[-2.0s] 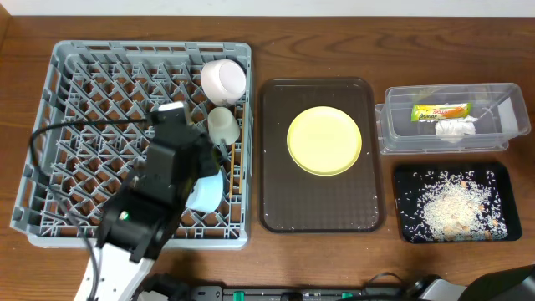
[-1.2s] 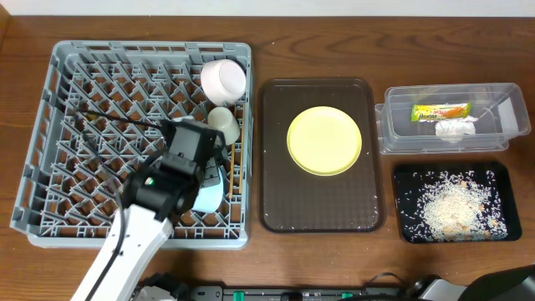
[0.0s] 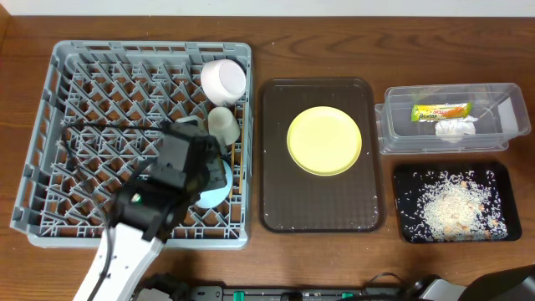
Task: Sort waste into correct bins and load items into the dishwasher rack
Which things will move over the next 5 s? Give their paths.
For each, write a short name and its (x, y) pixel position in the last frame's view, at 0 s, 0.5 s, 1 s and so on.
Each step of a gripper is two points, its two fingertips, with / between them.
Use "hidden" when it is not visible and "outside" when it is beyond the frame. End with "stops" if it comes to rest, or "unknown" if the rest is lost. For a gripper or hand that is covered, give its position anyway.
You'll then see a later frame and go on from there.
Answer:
yellow plate: (324, 140) (324, 140) (324, 140) (324, 140) (324, 140) (330, 141) (318, 133) (190, 64) (145, 54) (148, 64) (154, 80)
robot's left gripper: (210, 160)/(212, 160) (213, 173)/(215, 172) (227, 139)/(229, 139) (272, 127)/(288, 127) (283, 137)/(297, 139) (293, 144)/(300, 145) (286, 119)/(287, 119) (119, 65)/(121, 64) (123, 64)/(124, 64) (127, 61)/(128, 61) (130, 72)/(132, 72)

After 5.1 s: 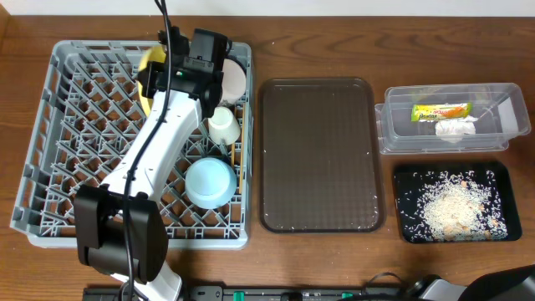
yellow plate: (155, 84) (157, 96) (160, 100) (163, 99) (167, 98) (180, 99) (186, 102) stops
robot's left gripper: (136, 75)/(139, 75) (168, 82)/(187, 88) (133, 81)/(161, 77) (91, 101)/(102, 93) (131, 92)/(136, 88) (173, 87)/(178, 84) (171, 79)/(188, 72) (131, 59)/(169, 50) stops
robot's right gripper: outside outside outside outside outside outside outside outside outside outside (437, 122)/(482, 146)

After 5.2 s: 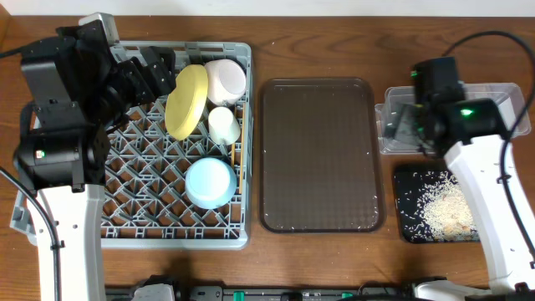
robot's left gripper: (128, 61)/(171, 50) (128, 61)/(171, 50) (128, 61)/(171, 50) (128, 61)/(171, 50) (128, 61)/(171, 50) (128, 61)/(171, 50) (128, 61)/(171, 50) (128, 61)/(171, 50) (128, 61)/(171, 50) (128, 61)/(171, 50) (127, 72)/(171, 63)
robot's right gripper: (399, 122)/(446, 137) (381, 128)/(428, 139) (424, 156)/(476, 174) (438, 226)/(484, 240) (442, 211)/(486, 226) (445, 158)/(489, 161) (406, 159)/(451, 160) (390, 171)/(437, 168) stops

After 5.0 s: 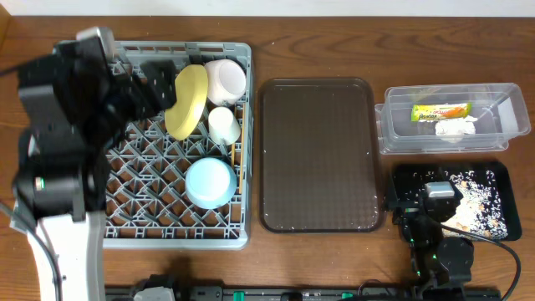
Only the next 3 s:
robot's left gripper: (127, 72)/(171, 63) (137, 163)/(180, 156) (145, 165)/(190, 171) (142, 158)/(186, 165) (146, 173)/(187, 171) (140, 174)/(183, 171) (140, 174)/(183, 171)

